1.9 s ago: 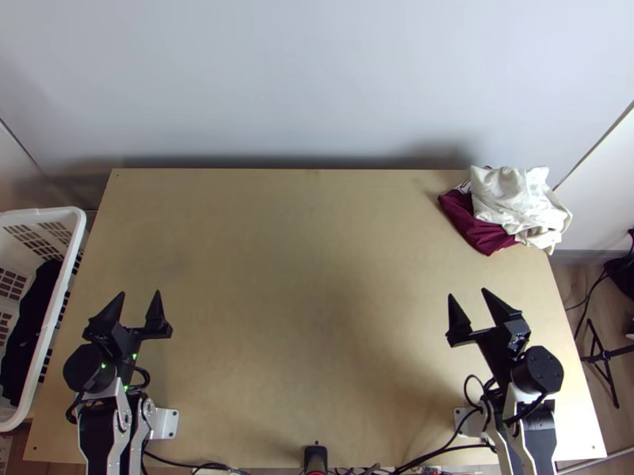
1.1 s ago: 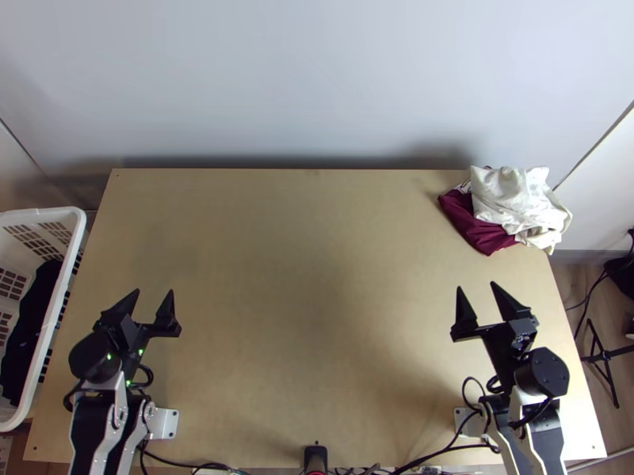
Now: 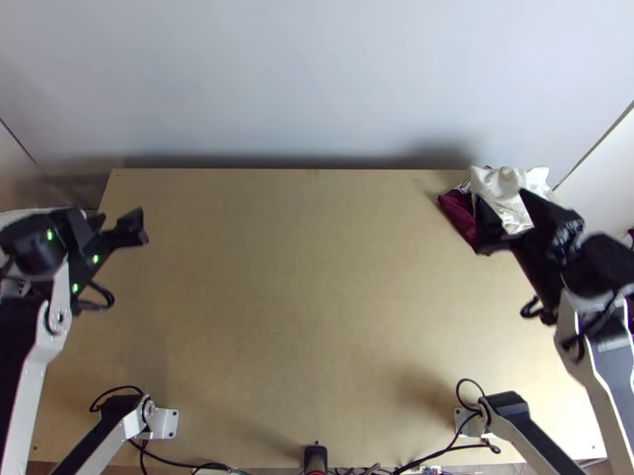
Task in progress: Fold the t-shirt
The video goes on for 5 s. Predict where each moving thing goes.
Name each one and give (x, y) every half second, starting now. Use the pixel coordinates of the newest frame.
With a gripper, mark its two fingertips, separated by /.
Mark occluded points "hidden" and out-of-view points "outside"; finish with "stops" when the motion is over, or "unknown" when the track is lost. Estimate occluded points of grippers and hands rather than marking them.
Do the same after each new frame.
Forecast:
robot's left gripper: (106, 215)/(145, 210) (115, 171)/(153, 166) (128, 164)/(162, 158) (112, 168)/(145, 160) (41, 204)/(75, 191) outside/(21, 234) outside/(6, 266) (4, 310)/(30, 291) (29, 326)/(54, 308) (50, 328)/(68, 313) (45, 313)/(45, 313)
robot's right gripper: (472, 193)/(519, 186) (448, 156)/(492, 151) (429, 155)/(467, 152) (424, 157)/(461, 154) (401, 171)/(437, 164) (390, 190)/(428, 179) (391, 197)/(429, 185) (389, 198)/(428, 185) (390, 195)/(428, 181) (391, 192)/(430, 178) (391, 190)/(431, 176)

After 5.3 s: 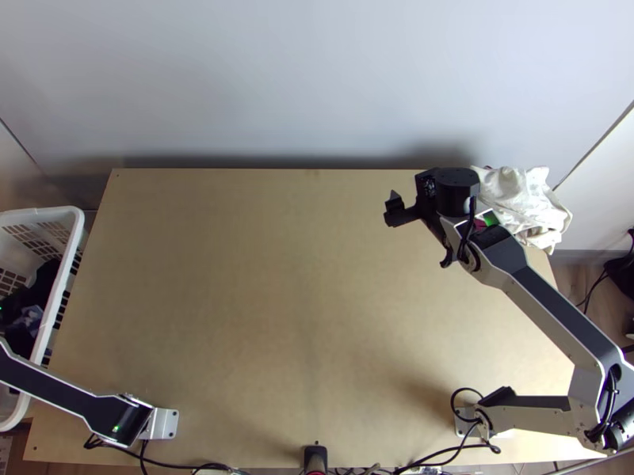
black t-shirt: (24, 319) (20, 301) (37, 266) (55, 231) (86, 204) (162, 210) (205, 215) (225, 221) (260, 226) (299, 236) (336, 258)
robot's left gripper: (22, 302)/(22, 302) outside outside outside (6, 132)/(6, 132) (124, 151)/(124, 151) (163, 150)/(163, 150) (185, 152)/(185, 152) (232, 155)/(232, 155) (300, 169)/(300, 169) (366, 201)/(366, 201)
robot's right gripper: (390, 190)/(429, 176) (388, 189)/(427, 174) (388, 189)/(428, 175) (394, 197)/(435, 183) (403, 210)/(443, 197) (414, 234)/(454, 224) (422, 239)/(461, 231) (425, 239)/(465, 231) (432, 242)/(473, 235) (435, 250)/(475, 244) (446, 249)/(486, 246)

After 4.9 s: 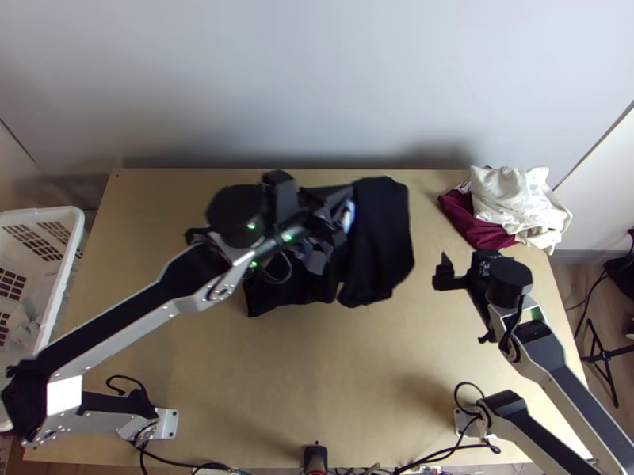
black t-shirt: (334, 247) (347, 299) (334, 323) (306, 333) (283, 331) (279, 331) (279, 331) (279, 331) (279, 331) (281, 329) (293, 315)
robot's left gripper: (358, 187)/(358, 187) (367, 289)/(367, 289) (318, 376)/(318, 376) (247, 348)/(247, 348) (217, 286)/(226, 293) (212, 272)/(233, 283) (204, 277)/(227, 287) (194, 285)/(218, 293) stops
robot's right gripper: (441, 252)/(480, 247) (462, 233)/(503, 233) (452, 222)/(490, 222) (437, 227)/(474, 225) (426, 236)/(462, 233) (397, 260)/(430, 252) (357, 298)/(383, 285) (321, 309)/(346, 292) (313, 317)/(334, 301) (318, 286)/(319, 285) (371, 213)/(371, 213)

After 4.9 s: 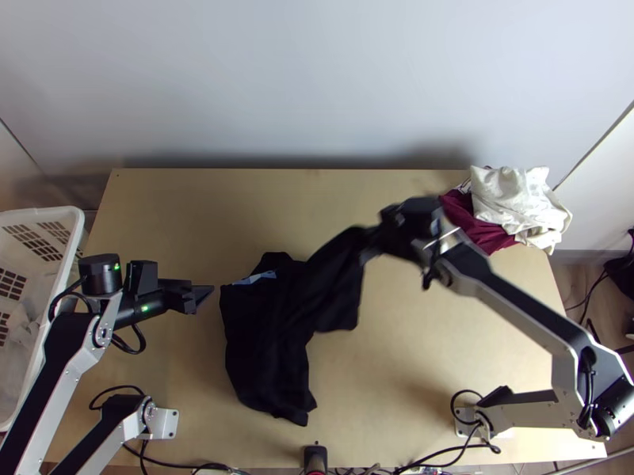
black t-shirt: (286, 321) (322, 293) (351, 279) (352, 283) (353, 281) (353, 279) (354, 277) (355, 275) (356, 262) (342, 219) (327, 195)
robot's left gripper: (191, 284)/(215, 290) (194, 282)/(218, 288) (208, 282)/(231, 289) (251, 305)/(273, 315) (276, 333)/(296, 350) (270, 347)/(290, 370) (275, 353)/(290, 373) (277, 367)/(277, 367) (261, 269)/(261, 269) (200, 161)/(200, 161) (123, 95)/(123, 95)
robot's right gripper: (357, 228)/(357, 228) (418, 188)/(418, 188) (467, 195)/(467, 195) (479, 210)/(479, 210) (480, 203)/(480, 203) (478, 194)/(478, 193) (480, 185)/(480, 185) (482, 182)/(482, 182) (482, 179)/(483, 179) (513, 126)/(513, 126) (598, 41)/(598, 42)

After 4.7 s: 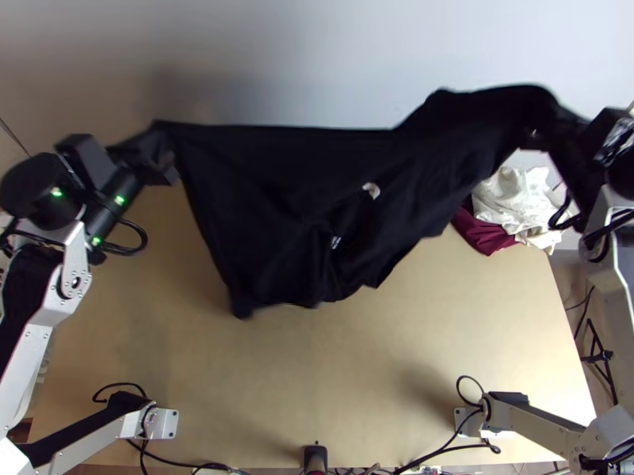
black t-shirt: (332, 196) (323, 195) (315, 194) (338, 256) (348, 305) (326, 285) (304, 262) (293, 250) (290, 256) (289, 264) (289, 273)
robot's left gripper: (167, 125)/(167, 125) (86, 85)/(86, 85) (22, 118)/(22, 118) outside outside (1, 200)/(1, 200) (117, 166)/(117, 166) (156, 145)/(156, 145) (177, 154)/(177, 154) (180, 160)/(180, 160) (202, 186)/(202, 186)
robot's right gripper: (538, 92)/(538, 92) outside outside outside outside outside (490, 105)/(491, 105) (443, 98)/(443, 98) (424, 120)/(424, 120) (415, 131)/(415, 131) (398, 149)/(398, 149)

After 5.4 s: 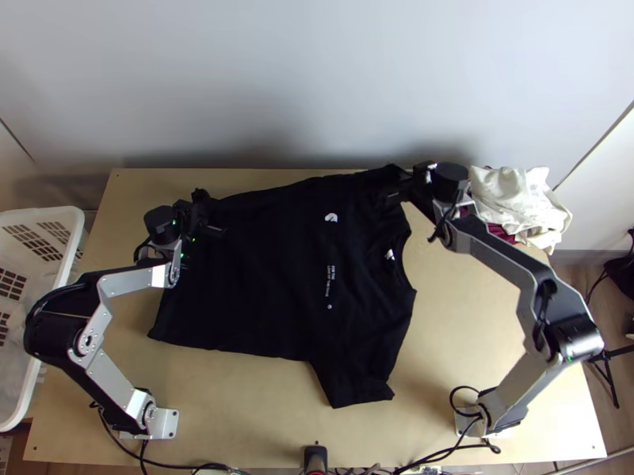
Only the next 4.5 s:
black t-shirt: (289, 278) (289, 283) (289, 289) stops
robot's left gripper: (207, 202)/(207, 202) (188, 208)/(188, 208) (179, 210)/(179, 210) (181, 225)/(184, 225) (176, 252)/(203, 262) (164, 278)/(192, 290) (158, 307)/(185, 320) (139, 321)/(166, 337) (143, 333)/(169, 349) (143, 333)/(169, 349)
robot's right gripper: (397, 171)/(397, 171) (396, 215)/(396, 215) (396, 240)/(396, 240) (392, 258)/(392, 257) (379, 278)/(402, 263) (382, 306)/(403, 292) (379, 340)/(397, 324) (377, 358)/(393, 340) (373, 374)/(388, 354) (371, 406)/(382, 381)

